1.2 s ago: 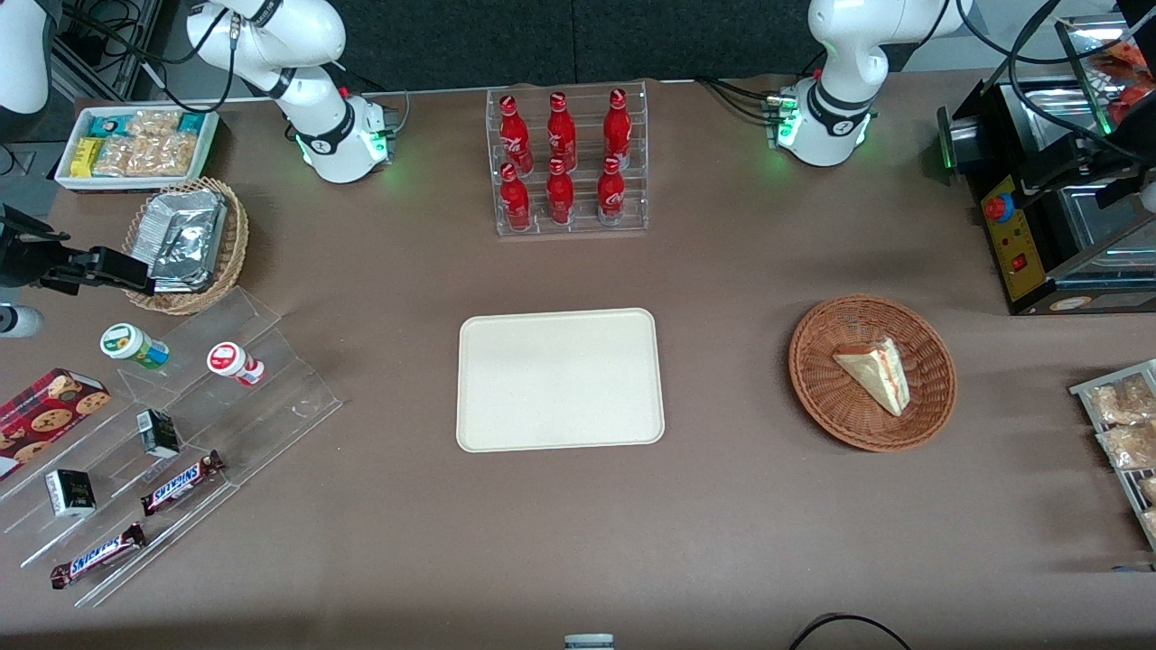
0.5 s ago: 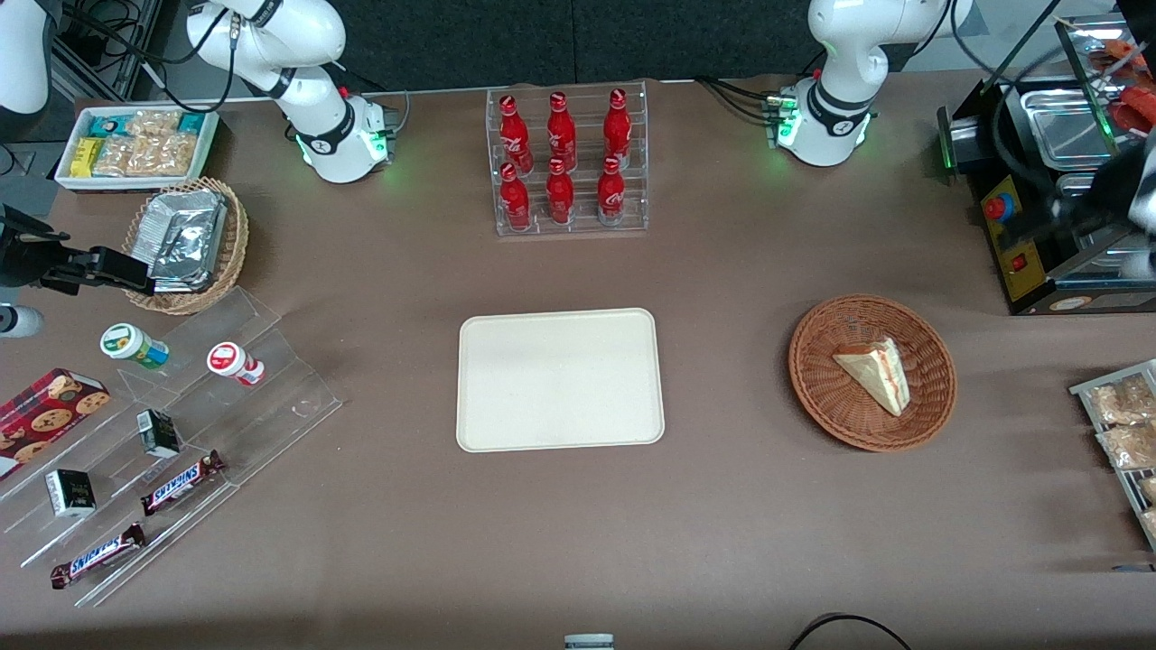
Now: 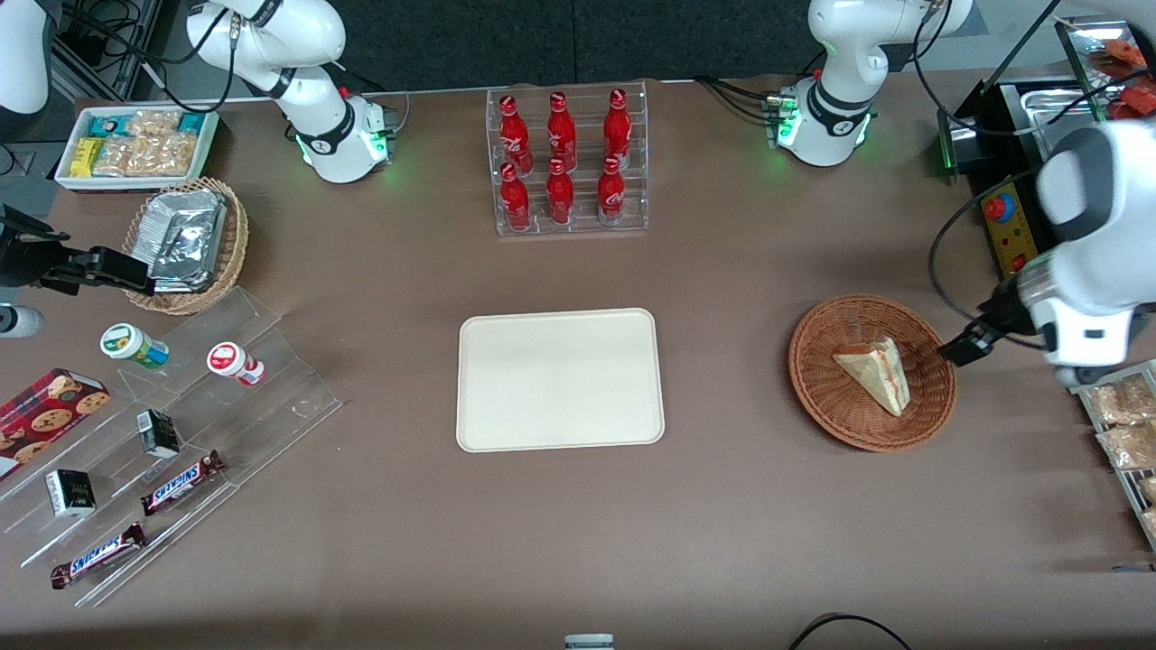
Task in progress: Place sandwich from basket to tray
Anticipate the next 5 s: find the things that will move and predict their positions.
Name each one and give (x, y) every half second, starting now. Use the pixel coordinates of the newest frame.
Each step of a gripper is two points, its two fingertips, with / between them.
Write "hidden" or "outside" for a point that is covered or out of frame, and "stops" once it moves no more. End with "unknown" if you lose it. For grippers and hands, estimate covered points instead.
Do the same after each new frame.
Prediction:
triangular sandwich: (876, 374) (876, 374) (876, 374) (876, 374) (855, 370) (811, 361) (766, 353) (699, 358) (623, 368) (591, 367) (588, 368)
gripper: (946, 351)/(983, 311) (904, 366)/(928, 326) (896, 368)/(918, 329) (874, 377)/(898, 340) (867, 370)/(882, 349) (872, 341)/(881, 331) (782, 322)/(790, 316) (691, 331)/(699, 327) (608, 338)/(616, 335) (589, 348)/(597, 346) (576, 351)/(594, 347)

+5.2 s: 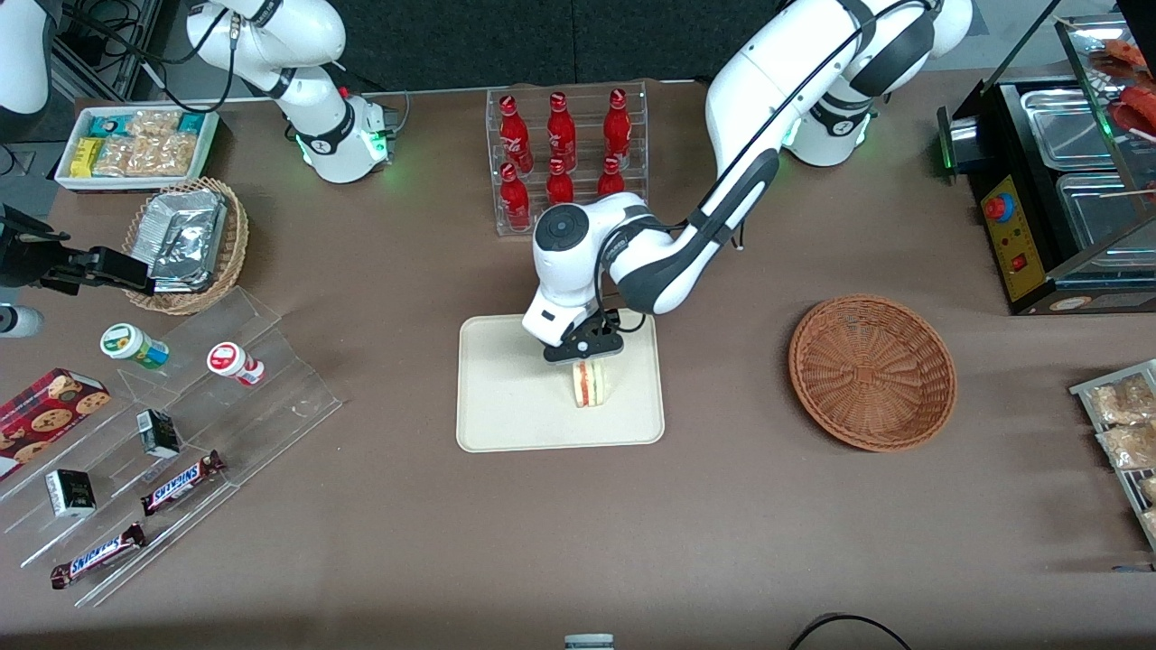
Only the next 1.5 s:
gripper: (568, 354)/(596, 348) (610, 343)/(663, 318) (760, 292)/(820, 260) (945, 231)/(1020, 217)

